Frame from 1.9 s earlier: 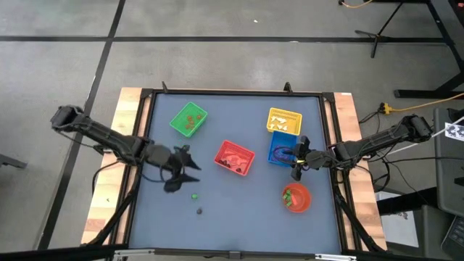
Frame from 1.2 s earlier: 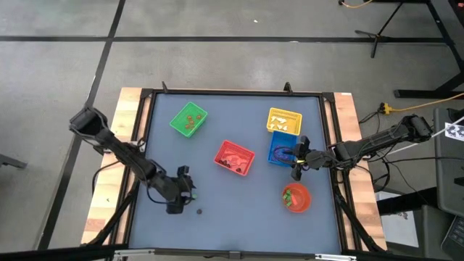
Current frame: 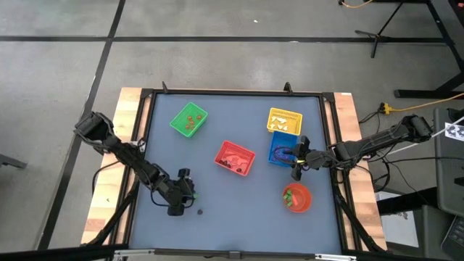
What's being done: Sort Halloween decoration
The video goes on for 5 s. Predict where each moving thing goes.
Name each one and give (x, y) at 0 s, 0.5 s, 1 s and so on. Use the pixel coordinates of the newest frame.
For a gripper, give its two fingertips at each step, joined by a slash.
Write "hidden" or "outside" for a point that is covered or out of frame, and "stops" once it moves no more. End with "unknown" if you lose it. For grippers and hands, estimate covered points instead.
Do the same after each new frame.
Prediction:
small green decoration: (196, 196) (196, 196) (199, 194) (208, 182) (218, 170) (222, 166) (222, 167) (221, 167) (222, 165) (224, 161) (224, 161)
robot's left gripper: (195, 193)/(194, 199) (195, 194)/(194, 197) (198, 195)/(197, 197) (209, 188)/(209, 190) (221, 170)/(221, 172) (223, 167)/(223, 169) (223, 169)/(223, 171) (223, 169)/(223, 171) (224, 164)/(224, 166) stops
robot's right gripper: (281, 160)/(283, 153) (279, 159)/(282, 153) (277, 159)/(279, 152) (269, 156)/(270, 150) (257, 160)/(257, 158) (231, 168)/(233, 165) (223, 166)/(227, 162) (223, 165)/(227, 162) (223, 164)/(227, 161) (224, 161)/(228, 158) (223, 160)/(227, 156)

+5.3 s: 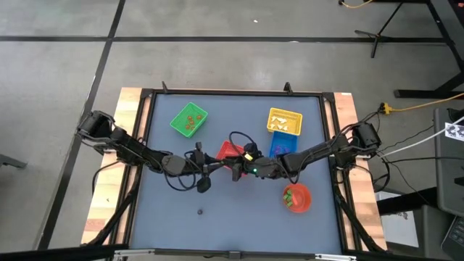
small green decoration: (224, 162) (224, 162) (224, 163) (227, 173) hidden (278, 207) hidden hidden hidden hidden (301, 196)
robot's left gripper: (224, 162)/(225, 164) (224, 162)/(225, 164) (224, 161)/(225, 165) (224, 165)/(225, 175) (224, 168)/(224, 177) (224, 169)/(224, 179) (224, 169)/(224, 179) (223, 174)/(222, 184) (214, 198)/(210, 208) (203, 205)/(200, 215) (204, 208)/(202, 217)
robot's right gripper: (223, 159)/(226, 157) (224, 159)/(225, 158) (224, 159)/(225, 159) (226, 172)/(227, 171) (248, 195)/(248, 194) (273, 206)/(273, 205) (298, 194)/(299, 193) (297, 193)/(297, 191) (296, 195)/(298, 189) (294, 196)/(296, 189) (290, 197)/(291, 191)

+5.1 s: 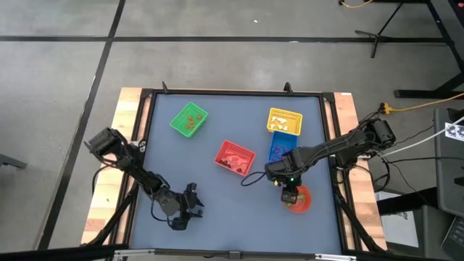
small dark round decoration: (199, 212) (201, 210) (247, 231) (278, 250) (281, 250) (284, 251) hidden hidden hidden hidden hidden
robot's right gripper: (290, 197)/(291, 191) (289, 197)/(291, 191) (289, 197)/(291, 191) (291, 197)/(292, 191) (288, 223)/(290, 215) outside/(299, 258) outside/(294, 260) outside/(286, 252) (286, 259)/(283, 250) (287, 257)/(284, 249) (288, 254)/(285, 246)

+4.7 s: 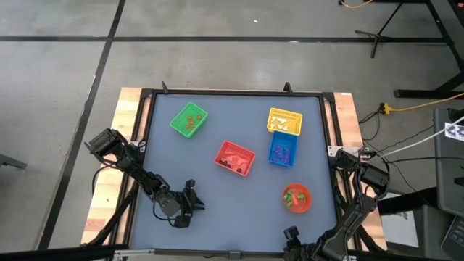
robot's left gripper: (205, 206)/(205, 209) (205, 206)/(205, 209) (205, 206)/(205, 209) (205, 206)/(205, 209) (205, 206)/(205, 209) (208, 206)/(207, 209) (202, 199)/(201, 203) (181, 161)/(181, 165) (174, 146)/(175, 149) (177, 136)/(178, 139) (181, 136)/(181, 139)
robot's right gripper: (287, 256)/(284, 248) (288, 254)/(285, 246) (287, 253)/(285, 249) (279, 249)/(277, 245) (243, 222)/(242, 218) (227, 178)/(226, 174) (226, 162)/(225, 159) (226, 158)/(225, 154) (226, 160)/(225, 157) stops

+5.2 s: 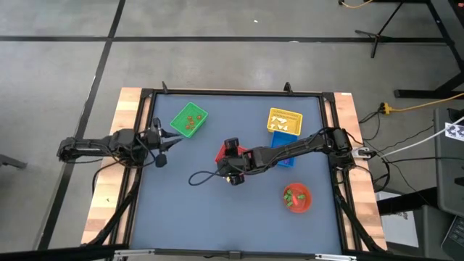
robot's right gripper: (226, 162)/(224, 154) (225, 162)/(224, 152) (229, 154)/(227, 142) (279, 139)/(280, 126) (299, 140)/(303, 130) (298, 139)/(301, 129) (291, 148)/(291, 138) (296, 147)/(297, 137) (291, 150)/(291, 140) stops

